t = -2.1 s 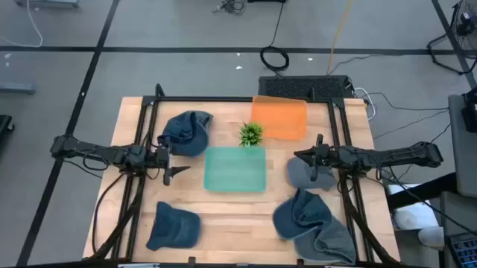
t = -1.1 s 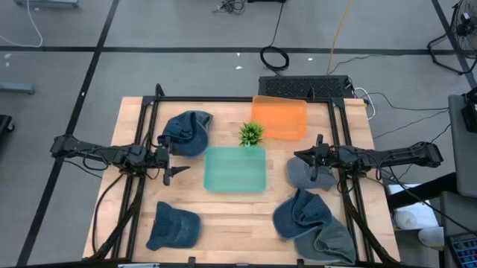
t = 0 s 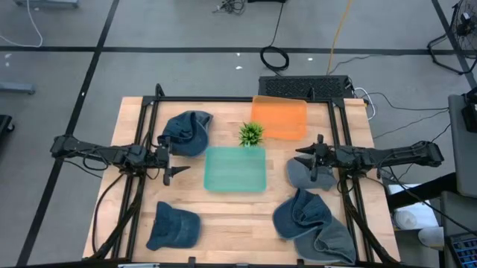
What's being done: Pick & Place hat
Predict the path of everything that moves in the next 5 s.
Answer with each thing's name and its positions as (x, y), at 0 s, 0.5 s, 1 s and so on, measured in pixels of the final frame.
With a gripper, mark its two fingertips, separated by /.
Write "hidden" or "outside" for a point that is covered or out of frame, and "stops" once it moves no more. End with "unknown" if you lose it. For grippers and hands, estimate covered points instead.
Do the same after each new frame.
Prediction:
robot's right gripper: (294, 157)/(296, 150) (296, 149)/(299, 138) (293, 138)/(299, 127) (292, 142)/(299, 131) (295, 137)/(303, 126) (298, 138)/(307, 130) (308, 156)/(318, 148) (317, 173)/(327, 164) (319, 182)/(327, 171) (317, 186)/(322, 175) (318, 183)/(323, 171)

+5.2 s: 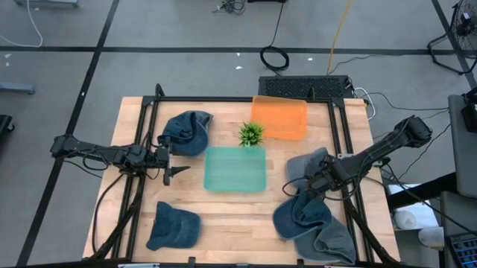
gray baseball cap: (309, 170) (310, 169) (311, 168) (310, 163) (309, 156) (306, 146) (292, 135) (277, 134) (269, 134) (260, 133) (261, 125)
robot's left gripper: (191, 155)/(190, 168) (191, 155)/(190, 168) (191, 155)/(190, 168) (191, 155)/(190, 168) (191, 155)/(190, 168) (191, 155)/(190, 168) (191, 155)/(190, 168) (191, 155)/(190, 168) (190, 154)/(190, 166) (188, 149)/(187, 161) (192, 142)/(192, 155)
robot's right gripper: (316, 183)/(320, 172) (317, 186)/(321, 174) (320, 184)/(322, 180) (324, 181)/(324, 181) (327, 173)/(327, 173) (317, 159)/(317, 159) (302, 147)/(302, 147) (285, 144)/(285, 144) (273, 142)/(273, 142) (265, 139)/(265, 139) (266, 130)/(266, 130)

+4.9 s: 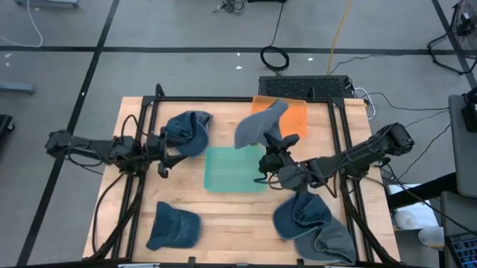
gray baseball cap: (262, 126) (259, 124) (256, 125) (254, 127) (253, 128) (253, 129) (249, 123) (235, 123) (218, 125) (212, 127) (210, 122)
robot's left gripper: (190, 143)/(190, 155) (205, 141)/(206, 155) (219, 137)/(221, 152) (232, 141)/(235, 156) (235, 140)/(238, 151) (236, 145)/(237, 146) (229, 139)/(229, 139) (209, 135)/(209, 135) (195, 138)/(195, 139) (188, 140)/(188, 140) (187, 135)/(187, 135)
robot's right gripper: (265, 133)/(265, 133) (261, 130)/(261, 130) (257, 134)/(257, 134) (257, 134)/(257, 134) (257, 134)/(257, 134) (254, 136)/(255, 135) (253, 143)/(257, 138) (254, 153)/(264, 144) (252, 161)/(264, 151) (242, 163)/(251, 150) (252, 139)/(258, 125)

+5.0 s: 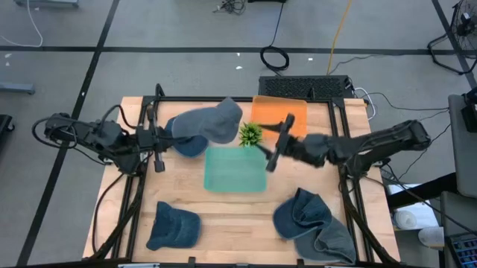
gray baseball cap: (210, 122) (216, 120) (221, 120) (232, 124) (238, 125) (240, 122) (241, 121) (279, 119) (304, 116) (313, 106) (313, 101)
robot's left gripper: (187, 135)/(187, 135) (193, 135)/(193, 135) (198, 136)/(198, 137) (209, 138)/(209, 139) (217, 142)/(217, 142) (215, 136)/(215, 137) (212, 127)/(214, 131) (209, 128)/(213, 138) stops
robot's right gripper: (252, 139)/(258, 125) (259, 129)/(262, 115) (262, 132)/(263, 116) (262, 131)/(263, 115) (260, 131)/(262, 116) (261, 126)/(261, 125) (265, 145)/(265, 145) (296, 112)/(296, 111) (305, 99)/(306, 98) (307, 91)/(308, 90) (309, 85)/(310, 85)

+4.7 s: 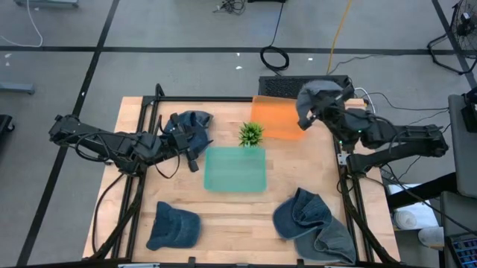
gray baseball cap: (317, 100) (310, 101) (306, 103) (300, 108) (296, 112) (286, 111) (274, 109) (280, 116) (288, 117) (288, 117) (281, 118)
robot's right gripper: (308, 89)/(309, 89) (307, 85)/(308, 85) (297, 90)/(298, 90) (292, 97)/(293, 97) (295, 104)/(295, 104) (283, 102)/(283, 101) (277, 99)/(277, 99) (290, 104)/(293, 101) (298, 102)/(307, 95) (294, 110)/(298, 106) (279, 115)/(281, 113)

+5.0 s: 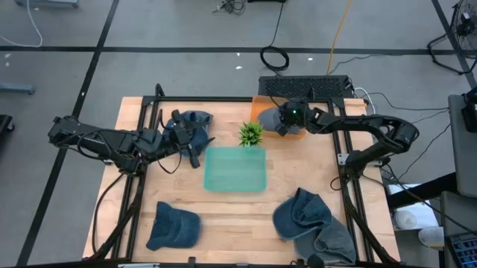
robot's left gripper: (209, 122)/(215, 137) (209, 123)/(215, 137) (209, 123)/(215, 137) (210, 129)/(215, 143) (207, 124)/(213, 136) (200, 105)/(211, 121) (204, 97)/(213, 114) (202, 90)/(213, 103) (201, 96)/(212, 106) (204, 112)/(214, 121) (202, 117)/(210, 126)
robot's right gripper: (279, 115)/(281, 113) (279, 109)/(281, 107) (279, 109)/(283, 103) (279, 132)/(281, 120) (282, 134)/(285, 121) (282, 145)/(286, 125) (286, 135)/(294, 114) (284, 136)/(293, 116) stops

